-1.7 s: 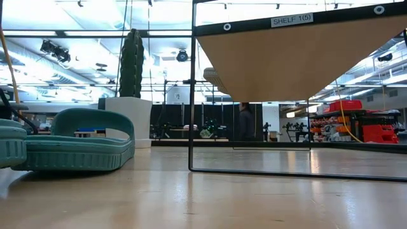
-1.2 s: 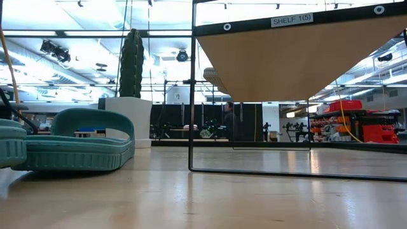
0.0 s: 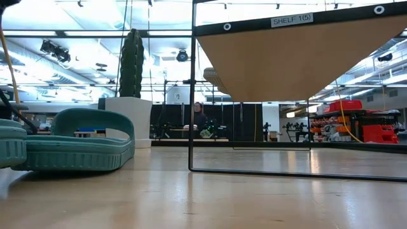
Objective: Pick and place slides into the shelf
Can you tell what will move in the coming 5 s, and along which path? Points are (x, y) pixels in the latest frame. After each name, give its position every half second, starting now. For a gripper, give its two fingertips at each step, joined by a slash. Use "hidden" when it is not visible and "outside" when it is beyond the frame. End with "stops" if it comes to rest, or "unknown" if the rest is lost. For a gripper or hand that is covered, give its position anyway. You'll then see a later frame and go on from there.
green slide sandal: (8, 144) (8, 144) (8, 144) (3, 160) (6, 158) (67, 68) (72, 28) (98, 7) (126, 5) (152, 4) (169, 3)

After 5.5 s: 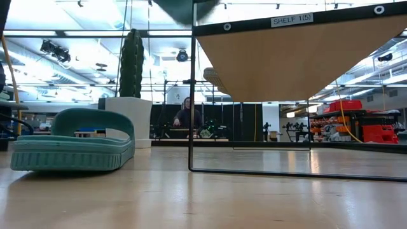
green slide sandal: (186, 3) (188, 12) (191, 20) (195, 18) (205, 27) (215, 31) (226, 34) (239, 38) (249, 37) (254, 36) (258, 37)
wooden shelf with black metal frame: (293, 73) (293, 73) (293, 73) (293, 73) (293, 73) (293, 73) (293, 73) (293, 73) (300, 72) (306, 70) (309, 69)
beige slide sandal: (243, 73) (243, 73) (243, 73) (243, 73) (243, 73) (243, 73) (243, 73) (243, 73) (247, 71) (250, 71) (251, 70)

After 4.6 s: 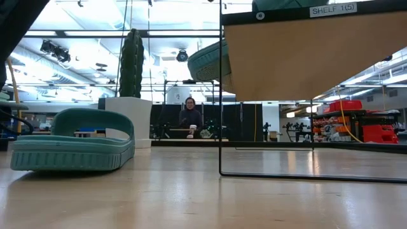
green slide sandal: (254, 36) (259, 38) (261, 39) (261, 39) (260, 40) (260, 41) (260, 41) (262, 41) (263, 41) (270, 41) (277, 41)
robot's left gripper: outside outside outside outside outside (199, 6)/(201, 0) outside (175, 55)/(175, 54) (203, 51)/(203, 50) (212, 51)/(213, 49) (226, 46)/(226, 44)

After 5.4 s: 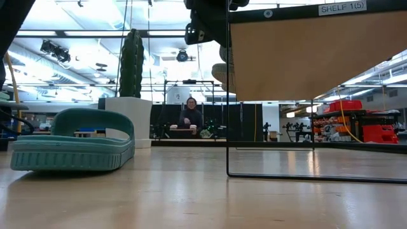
robot's left gripper: (228, 45)/(228, 44) (206, 54)/(209, 46) (161, 39)/(163, 32) (121, 5)/outside outside outside outside (110, 40)/(112, 39) (64, 76)/(57, 86) (71, 85)/(66, 90) (78, 95)/(74, 99)

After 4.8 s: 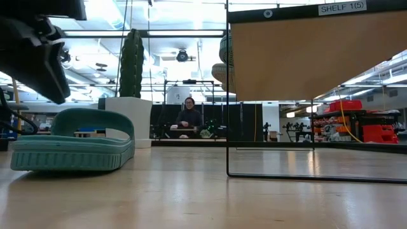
green slide sandal: (78, 142) (77, 142) (77, 142) (76, 135) (73, 101) (70, 67) (88, 34) (117, 6) (142, 4) (194, 2) (210, 4)
robot's left gripper: (70, 95)/(65, 101) (77, 104)/(72, 111) (81, 114)/(78, 122) (87, 121)/(85, 129) (87, 127)/(86, 129) (95, 104)/(95, 104) (99, 23)/(99, 22) outside outside outside outside

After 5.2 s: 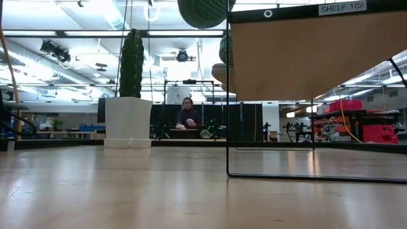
green slide sandal: (280, 41) (280, 41) (280, 41) (282, 43) (282, 44) (284, 45) (288, 47) (293, 48) stops
green slide sandal: (206, 6) (232, 10) (221, 13) (230, 15) (231, 14) (237, 16) (248, 16) (262, 13) (270, 11) hidden hidden
wooden shelf with black metal frame: (310, 69) (310, 69) (310, 69) (312, 71) (313, 72) (314, 73) (318, 74) (323, 75) stops
beige slide sandal: (252, 70) (252, 70) (252, 70) (254, 71) (254, 71) (256, 72) (259, 72) (264, 73) stops

